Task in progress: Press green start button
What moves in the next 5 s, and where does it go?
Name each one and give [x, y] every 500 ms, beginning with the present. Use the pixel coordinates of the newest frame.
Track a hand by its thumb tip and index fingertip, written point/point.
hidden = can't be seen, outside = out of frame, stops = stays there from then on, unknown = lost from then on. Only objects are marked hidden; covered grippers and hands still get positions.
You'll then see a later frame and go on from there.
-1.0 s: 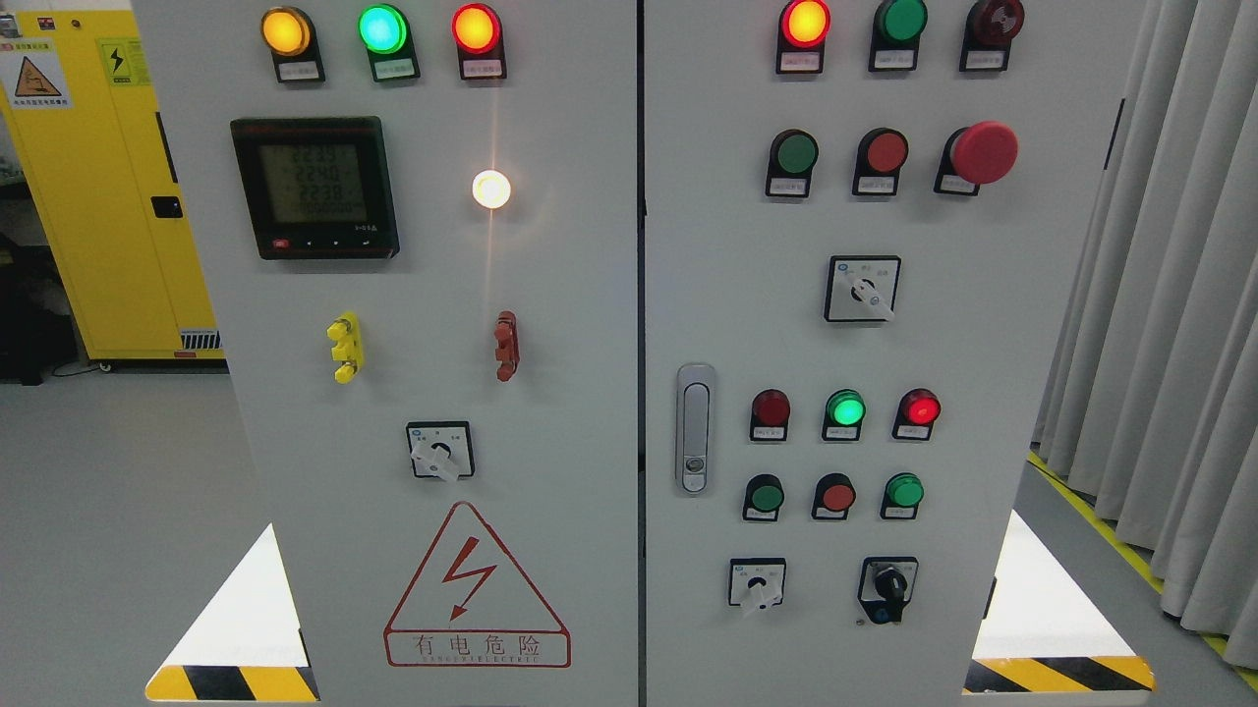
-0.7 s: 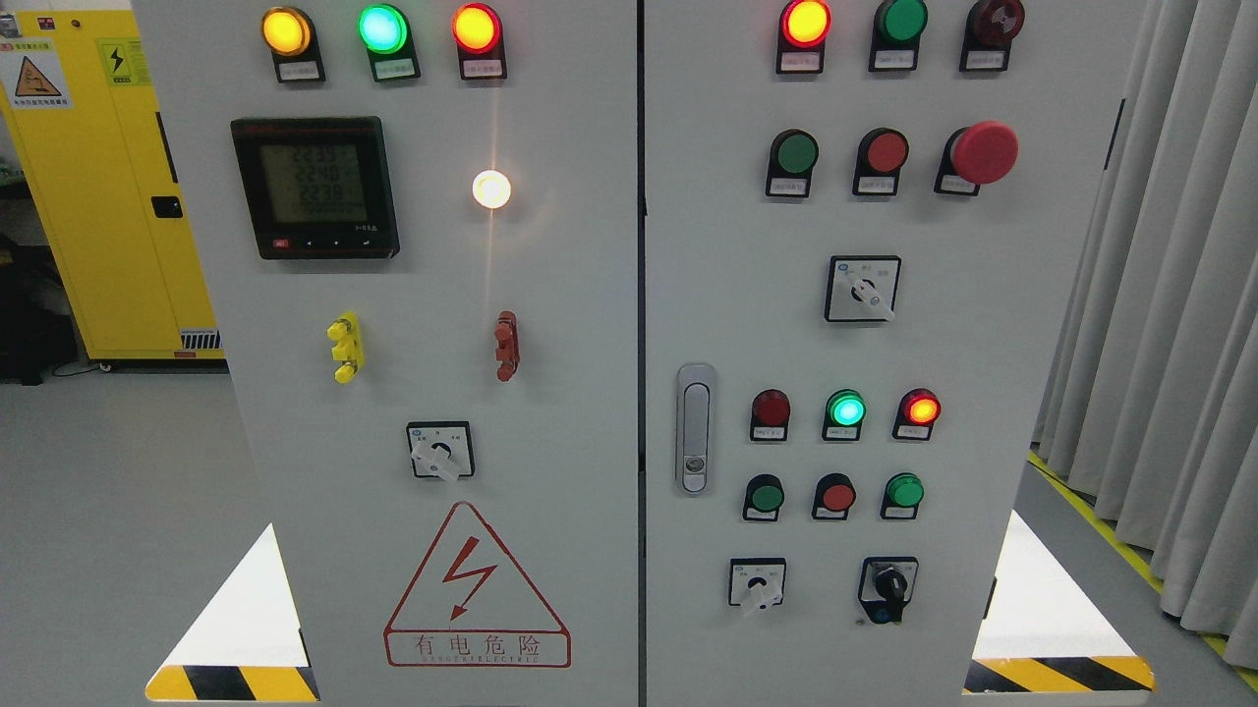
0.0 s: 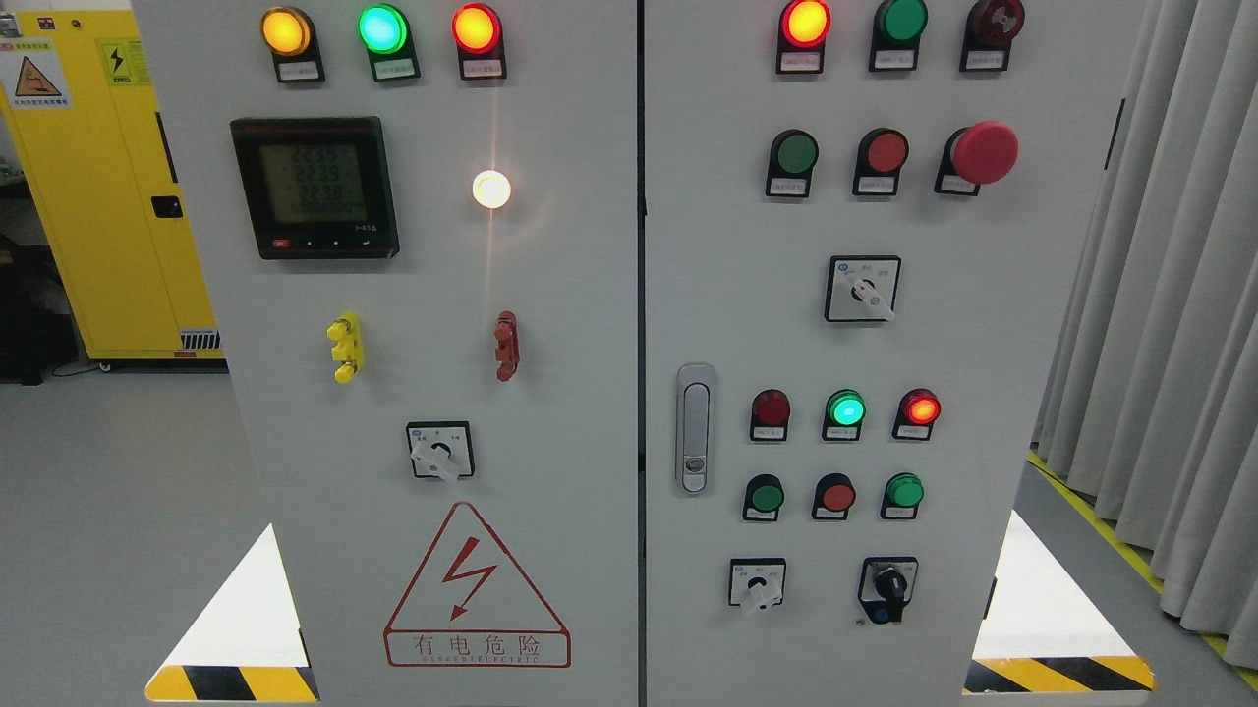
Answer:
right robot hand: outside outside outside outside outside outside [756, 703]/[748, 595] [755, 677]/[751, 538] [755, 648]/[753, 513] [760, 634]/[765, 505] [761, 626]/[770, 501]

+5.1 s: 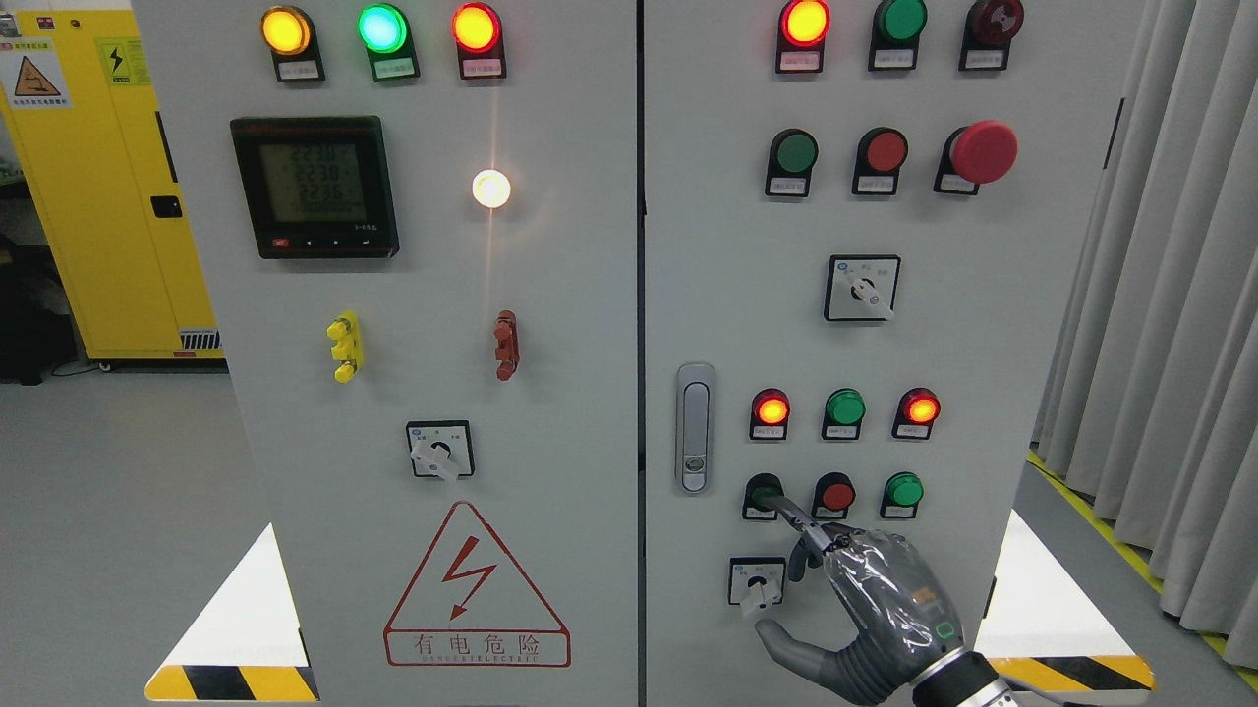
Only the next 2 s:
right robot hand: [761, 624]/[771, 501] [765, 643]/[779, 512] [770, 662]/[787, 524] [786, 684]/[799, 548] [805, 705]/[813, 575]

